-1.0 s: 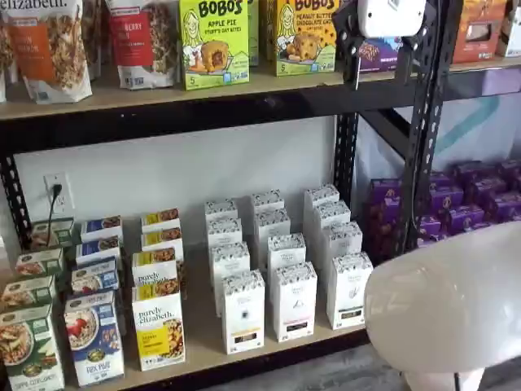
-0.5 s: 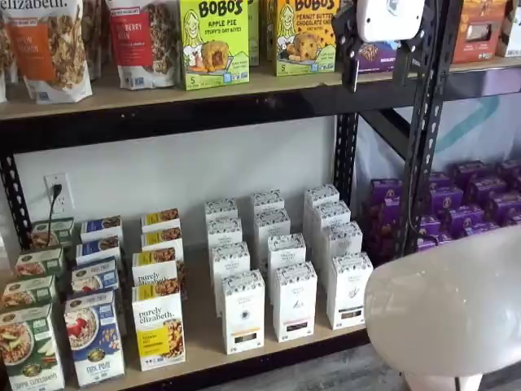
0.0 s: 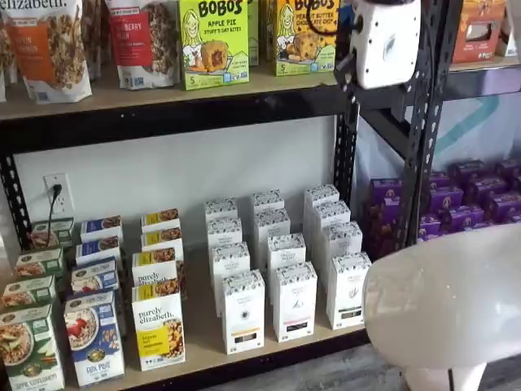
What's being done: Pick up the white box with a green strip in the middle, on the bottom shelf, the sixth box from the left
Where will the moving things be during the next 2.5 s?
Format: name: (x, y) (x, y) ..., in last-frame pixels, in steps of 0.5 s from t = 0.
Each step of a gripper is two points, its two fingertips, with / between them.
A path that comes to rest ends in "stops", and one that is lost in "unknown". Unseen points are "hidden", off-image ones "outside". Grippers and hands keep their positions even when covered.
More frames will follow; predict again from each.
black two-finger gripper: (352, 129)/(397, 123) (347, 182)/(389, 176) (342, 227)/(379, 221) (335, 246)/(370, 240) (327, 259)/(361, 253) (319, 273)/(353, 266)

